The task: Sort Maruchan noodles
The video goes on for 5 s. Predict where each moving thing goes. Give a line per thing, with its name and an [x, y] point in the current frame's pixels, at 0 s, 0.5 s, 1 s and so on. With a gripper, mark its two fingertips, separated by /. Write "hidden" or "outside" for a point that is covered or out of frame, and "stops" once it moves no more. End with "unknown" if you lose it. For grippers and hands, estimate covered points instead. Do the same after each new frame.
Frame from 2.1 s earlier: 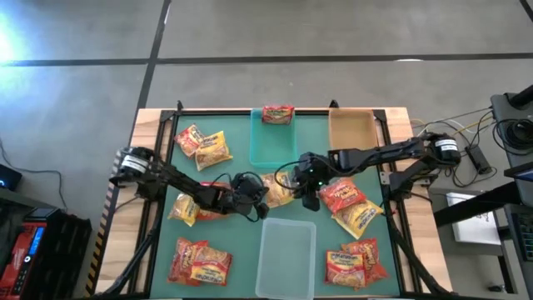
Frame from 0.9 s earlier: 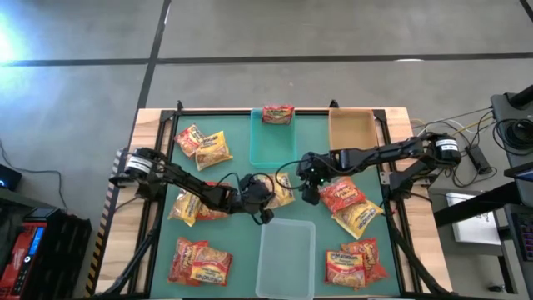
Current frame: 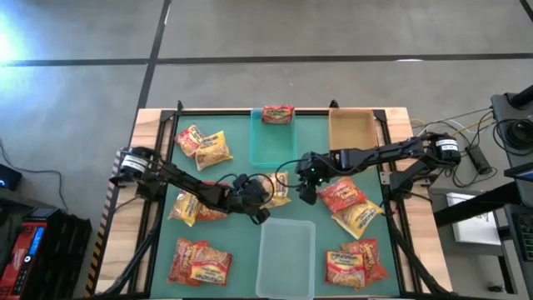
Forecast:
yellow noodle packet: [272, 189] [271, 189] [271, 189] [271, 189] [271, 189] [270, 189] [272, 192] [278, 190] [294, 184] [309, 173] [329, 147]
robot's left gripper: [266, 196]/[266, 196] [264, 197]/[264, 197] [264, 197]/[264, 197] [265, 197]/[265, 197] [265, 197]/[265, 197] [265, 195]/[265, 195] [268, 191]/[268, 191] [257, 186]/[257, 186] stops
robot's right gripper: [297, 190]/[299, 181] [289, 189]/[293, 182] [284, 187]/[288, 181] [283, 183]/[288, 180] [274, 186]/[279, 184] [272, 186]/[276, 184] [273, 189]/[275, 187] [277, 185]/[279, 183] [292, 180]/[294, 177] [307, 170]/[308, 166] [328, 141]/[330, 135]

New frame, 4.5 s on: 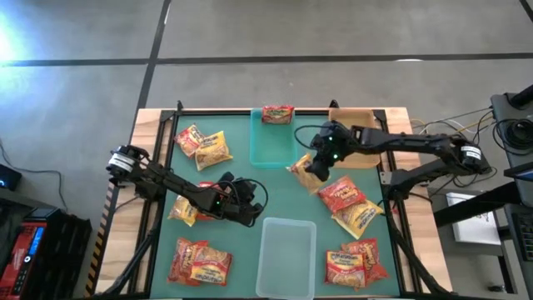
yellow noodle packet: [309, 173] [329, 147] [345, 127] [348, 124] [347, 118] stops
robot's right gripper: [307, 170]/[308, 166] [328, 141]/[330, 135] [344, 126]/[345, 120] [342, 129]/[342, 123] [341, 118]/[342, 113] [342, 115]/[344, 106] [348, 111]/[352, 101] [332, 120]/[339, 113] [316, 173]/[320, 166] [333, 202]/[340, 195] [347, 198]/[355, 190]

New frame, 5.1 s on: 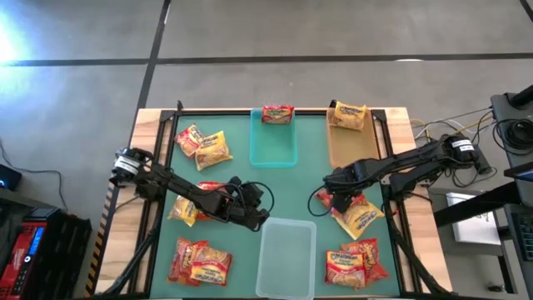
red noodle packet: [340, 197] [321, 200] [315, 201] [312, 201] [300, 203] [285, 197] stops
robot's left gripper: [263, 193]/[263, 193] [264, 193]/[264, 193] [264, 193]/[264, 193] [263, 193]/[263, 193] [263, 193]/[263, 193] [264, 193]/[264, 193] [279, 197]/[279, 197] [277, 198]/[277, 198] stops
robot's right gripper: [344, 199]/[351, 191] [302, 201]/[303, 190] [323, 201]/[331, 195] [328, 200]/[335, 193] [304, 202]/[307, 192] [289, 191]/[292, 181] [308, 196]/[310, 186] [309, 197]/[312, 188] [304, 196]/[308, 187] [300, 199]/[305, 193] [298, 193]/[302, 187]

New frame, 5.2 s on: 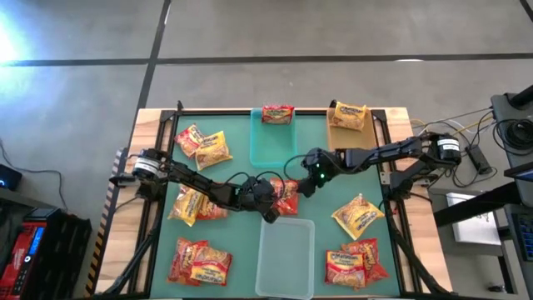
red noodle packet: [283, 197] [283, 197] [283, 197] [282, 197] [281, 196] [282, 190] [286, 192] [292, 213] [294, 220] [293, 225] [290, 227]
robot's left gripper: [275, 201]/[275, 201] [275, 201]/[275, 201] [276, 200]/[276, 200] [277, 199]/[277, 199] [274, 196]/[274, 196] [264, 186]/[264, 186] [262, 182]/[262, 182] stops
robot's right gripper: [297, 192]/[303, 187] [291, 188]/[299, 183] [280, 196]/[288, 193] [279, 198]/[286, 194] [281, 198]/[284, 195] [281, 190]/[281, 189] [286, 192]/[286, 191] [296, 215]/[296, 214] [297, 220]/[297, 218] [295, 224]/[294, 222] [294, 226]/[293, 224]

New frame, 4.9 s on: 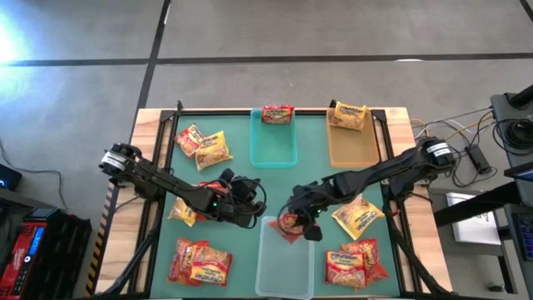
robot's left gripper: [260, 180]/[260, 180] [259, 181]/[259, 181] [259, 181]/[259, 181] [244, 174]/[244, 174] [212, 188]/[212, 188] [200, 199]/[200, 199] [198, 197]/[199, 198] [197, 201]/[198, 202] [193, 205]/[201, 208] [187, 205]/[196, 208] [185, 205]/[191, 207]
robot's right gripper: [293, 225]/[292, 223] [291, 227]/[290, 223] [296, 216]/[294, 209] [302, 205]/[301, 197] [306, 203]/[305, 196] [306, 199]/[305, 192] [306, 199]/[305, 192] [306, 199]/[305, 192] [310, 200]/[309, 193] stops

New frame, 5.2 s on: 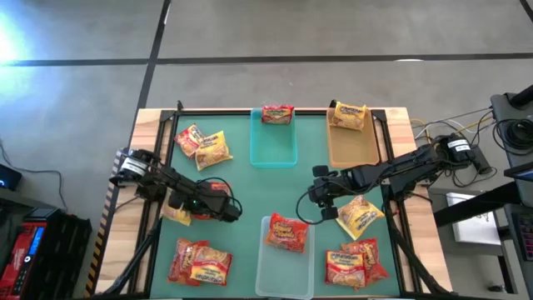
red noodle packet: [211, 201] [213, 201] [219, 201] [227, 200] [249, 198] [269, 198] [271, 198] [274, 196] [277, 194] [279, 191] [276, 188]
robot's left gripper: [188, 206]/[189, 207] [199, 201]/[199, 201] [222, 194]/[222, 194] [205, 199]/[211, 201] [230, 199]/[234, 201] [251, 198]/[255, 201] [259, 220]/[263, 223] [250, 206]/[254, 209] [254, 182]/[258, 185] [267, 197]/[270, 201] [267, 197]/[270, 200]
robot's right gripper: [311, 200]/[310, 193] [310, 200]/[309, 193] [309, 200]/[308, 193] [311, 200]/[310, 193] [312, 200]/[311, 193] [304, 199]/[302, 192] [293, 190]/[292, 182] [287, 187]/[287, 180] [287, 191]/[287, 184] [287, 187]/[287, 181] [288, 179]/[289, 172]

